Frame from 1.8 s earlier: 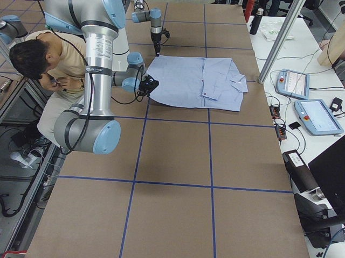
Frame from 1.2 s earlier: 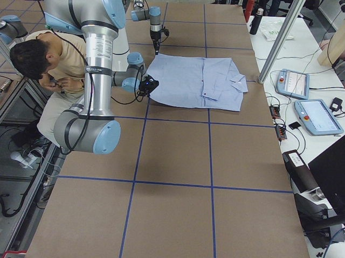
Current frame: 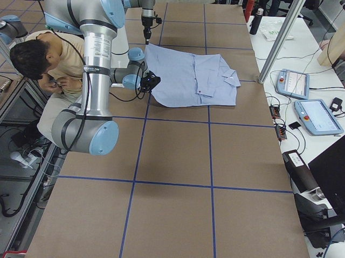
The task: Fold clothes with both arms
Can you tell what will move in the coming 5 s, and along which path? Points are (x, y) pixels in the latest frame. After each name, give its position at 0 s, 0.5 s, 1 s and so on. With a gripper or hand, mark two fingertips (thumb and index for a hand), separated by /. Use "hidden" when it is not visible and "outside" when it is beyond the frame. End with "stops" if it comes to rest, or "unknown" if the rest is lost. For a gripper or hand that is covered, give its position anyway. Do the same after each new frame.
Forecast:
light blue shirt: (191, 78) (195, 79) (199, 80) (202, 80) (203, 80) (205, 80) (207, 80) (209, 80) stops
robot's left gripper: (147, 45)/(148, 45) (156, 43)/(156, 43) (168, 36)/(168, 36) (176, 35)/(176, 35) (180, 36)/(180, 36) (187, 38)/(187, 38) (202, 39)/(202, 39) (209, 40)/(209, 40) (215, 43)/(215, 43) (218, 46)/(218, 46) (219, 47)/(219, 47)
robot's right gripper: (151, 92)/(151, 93) (162, 87)/(162, 88) (170, 89)/(170, 89) (180, 86)/(180, 86) (185, 84)/(185, 84) (190, 84)/(189, 84) (202, 86)/(201, 86) (215, 82)/(215, 83) (225, 87)/(225, 87) (228, 93)/(228, 93) (229, 96)/(229, 96)

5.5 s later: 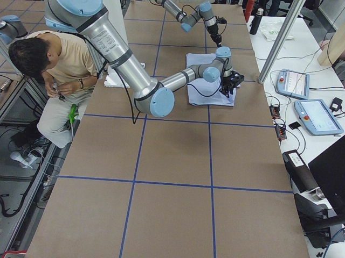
light blue shirt: (211, 80) (211, 80) (211, 80) (211, 80) (211, 80) (211, 80) (211, 80) (206, 83) (187, 87) (171, 91) (171, 91)
hand on the left: (57, 92)/(58, 96) (54, 86)/(54, 89) (52, 80)/(50, 82) (54, 83)/(54, 87) (58, 89)/(60, 94) (58, 87)/(60, 92) stops
robot's left gripper: (219, 47)/(220, 47) (220, 46)/(222, 46) (221, 45)/(223, 45) (221, 44)/(223, 44) (221, 44)/(223, 44) (221, 44)/(223, 44) (221, 44)/(223, 44) (221, 44)/(223, 44) (221, 44)/(223, 44) (221, 44)/(223, 44) (207, 45)/(210, 45)
robot's right gripper: (231, 94)/(228, 97) (228, 89)/(223, 94) (207, 91)/(199, 98) (197, 97)/(189, 104) (197, 98)/(189, 105) (197, 100)/(191, 105) (193, 102)/(193, 102) (184, 100)/(184, 100) (156, 89)/(156, 89) (132, 84)/(130, 86) (145, 80)/(135, 87)

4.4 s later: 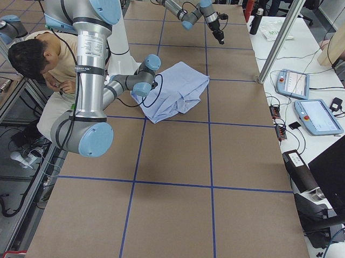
light blue shirt: (171, 91) (171, 91) (171, 91) (171, 91) (171, 91) (172, 91) (172, 91) (172, 91) (175, 90) (185, 85) (195, 80)
robot's left gripper: (221, 44)/(223, 44) (211, 44)/(213, 44) (191, 52)/(194, 52) (181, 60)/(185, 60) (178, 62)/(182, 63) (178, 64)/(181, 64) (180, 64)/(181, 64) (181, 62)/(181, 62) (193, 59)/(193, 59) (218, 59)/(218, 59) (227, 61)/(227, 61)
robot's right gripper: (134, 84)/(133, 85) (141, 81)/(132, 87) (172, 77)/(162, 85) (188, 77)/(179, 86) (191, 76)/(182, 85) (192, 76)/(183, 85) (193, 76)/(184, 86) (193, 76)/(184, 86) (194, 76)/(184, 86) (195, 76)/(186, 86) (197, 76)/(188, 86)

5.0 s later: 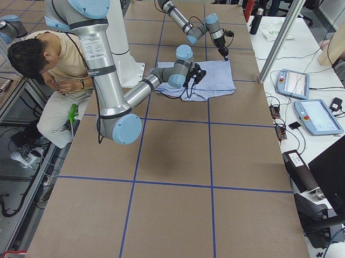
robot's left gripper: (227, 61)/(227, 61) (230, 56)/(233, 56) (226, 38)/(228, 39) (223, 33)/(225, 33) stops
robot's right gripper: (196, 76)/(188, 86) (196, 72)/(188, 82) (188, 68)/(182, 77) (176, 74)/(176, 76) (173, 81)/(173, 81) (174, 87)/(174, 87) (173, 95)/(173, 95) (173, 88)/(173, 88) (173, 83)/(172, 84) (171, 79)/(163, 86) (167, 83)/(159, 89)

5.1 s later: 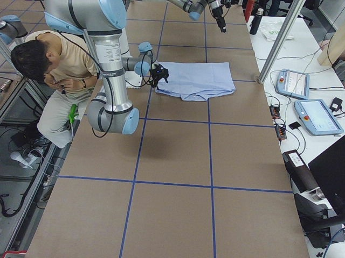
robot's left gripper: (223, 32)/(225, 33) (223, 32)/(225, 33) (223, 32)/(225, 33) (223, 33)/(225, 33) (223, 33)/(225, 33) (222, 32)/(224, 32) (205, 39)/(209, 37) (179, 50)/(182, 48) (166, 58)/(169, 58) (161, 61)/(164, 61) (159, 62)/(162, 62)
robot's right gripper: (167, 83)/(159, 90) (167, 86)/(160, 92) (167, 87)/(160, 93) (167, 87)/(161, 92) (164, 88)/(164, 88) (164, 84)/(163, 84) (160, 82)/(160, 82) stops

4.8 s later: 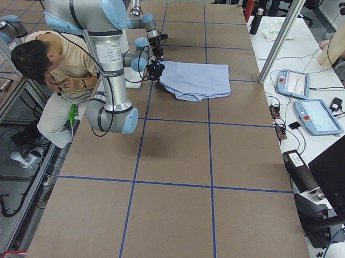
light blue shirt: (194, 80) (193, 80) (193, 80) (186, 78) (181, 77) (184, 79) (188, 80) (191, 81) (195, 81) (197, 80) (198, 80)
robot's left gripper: (160, 62)/(163, 62) (160, 63)/(161, 63) (160, 60)/(160, 60) (154, 49)/(154, 49) (154, 43)/(154, 43) (167, 46)/(167, 46) (181, 48)/(181, 47) (196, 51)/(196, 51) (204, 55)/(204, 55) (209, 58)/(209, 58) (213, 55)/(216, 55)
robot's right gripper: (160, 82)/(159, 82) (159, 82)/(159, 83) (159, 82)/(159, 82) (155, 77)/(154, 77) (155, 71)/(155, 71) (168, 72)/(168, 73) (177, 78)/(177, 78) (192, 80)/(192, 80) (203, 82)/(202, 83) (209, 85)/(209, 86) (220, 83)/(215, 88)

